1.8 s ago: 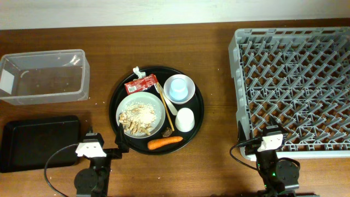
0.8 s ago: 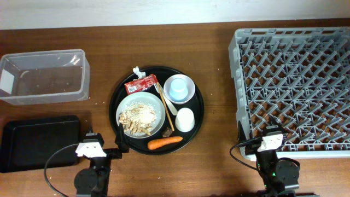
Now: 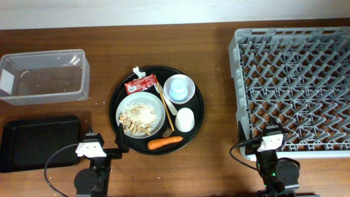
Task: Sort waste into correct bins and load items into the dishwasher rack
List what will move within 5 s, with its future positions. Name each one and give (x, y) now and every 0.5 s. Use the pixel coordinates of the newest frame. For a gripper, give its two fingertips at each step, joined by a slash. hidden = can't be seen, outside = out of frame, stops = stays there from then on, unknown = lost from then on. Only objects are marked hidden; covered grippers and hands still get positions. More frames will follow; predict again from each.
robot's left gripper: (92, 126)/(120, 124) (92, 126)/(120, 124) (92, 126)/(120, 124) (128, 127)/(148, 139) (126, 122)/(150, 139) (129, 124)/(158, 126) (140, 112)/(167, 112) (154, 115)/(174, 116) (150, 118)/(166, 119) (154, 119)/(166, 119) (155, 119)/(165, 119)

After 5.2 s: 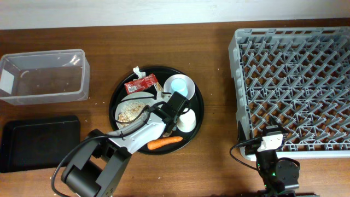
pale grey plate: (140, 115) (140, 115) (138, 115) (137, 117) (125, 119) (113, 122) (93, 125) (68, 128) (44, 131) (45, 127) (38, 125)
rice and food scraps: (137, 118) (137, 118) (135, 118) (135, 120) (122, 123) (109, 126) (91, 131) (70, 138) (49, 146) (49, 148) (48, 149)
robot's left gripper: (153, 118)/(167, 119) (153, 118)/(167, 119) (159, 118)/(163, 118) (162, 118)/(162, 118) (157, 116)/(157, 116) (144, 119)/(144, 119) (110, 119)/(110, 119) (69, 105)/(69, 105) (52, 105)/(52, 105) (39, 110)/(39, 110) (23, 112)/(23, 112)

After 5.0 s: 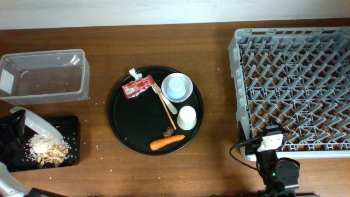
pale grey plate: (38, 125) (41, 124) (44, 123) (43, 122) (106, 119) (134, 118) (137, 118) stops
robot's left gripper: (23, 112)/(23, 112) (21, 112)/(21, 112) (22, 111)/(22, 111) (21, 113)/(21, 113) (124, 108)/(124, 108) (156, 111)/(158, 111) (145, 120)/(173, 120) (169, 129)/(193, 136) (149, 103)/(167, 103) (139, 84)/(155, 81) (133, 76)/(145, 71)

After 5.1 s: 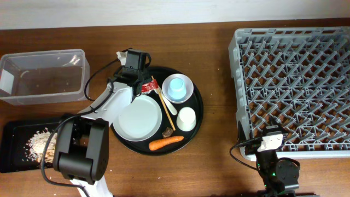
red wrapper: (142, 86) (142, 86) (143, 86) (144, 87) (144, 87) (144, 87) (145, 86) (145, 84) (145, 82) stops
robot's left gripper: (131, 75)/(143, 71) (133, 75)/(143, 71) (138, 74)/(138, 74) (68, 53)/(68, 53) (45, 57)/(71, 45) (133, 81)/(157, 80) (133, 83)/(148, 93) (142, 83)/(143, 84) (140, 68)/(153, 75) (133, 82)/(153, 94) (131, 76)/(150, 87)

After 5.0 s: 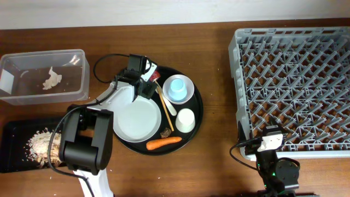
red wrapper: (147, 80) hidden hidden (110, 88) hidden hidden hidden (52, 78) (54, 80) (58, 84) (60, 86)
robot's left gripper: (131, 76)/(150, 87) (141, 82)/(141, 82) (96, 81)/(115, 72) (100, 87)/(118, 74) (105, 88)/(125, 78) (109, 84)/(125, 74) (116, 75)/(116, 75) (59, 72)/(59, 72) (43, 96)/(55, 71) (92, 122)/(114, 102) (150, 134)/(176, 131)

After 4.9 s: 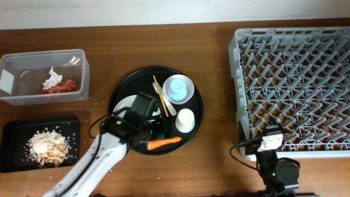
white cup: (185, 120) (185, 120) (185, 120) (185, 120) (185, 120) (185, 120) (225, 111) (266, 102) hidden hidden (274, 99)
robot's left gripper: (148, 132)/(173, 128) (107, 132)/(129, 116) (83, 143)/(101, 120) stops
robot's right gripper: (240, 122)/(269, 116) (240, 122)/(269, 116) (240, 122)/(269, 116) (210, 165)/(216, 141) (217, 124)/(235, 119) (175, 111)/(200, 104) (175, 118)/(194, 112) (204, 91)/(222, 89) (315, 69)/(331, 84) (158, 89)/(181, 81) (164, 87)/(188, 81)

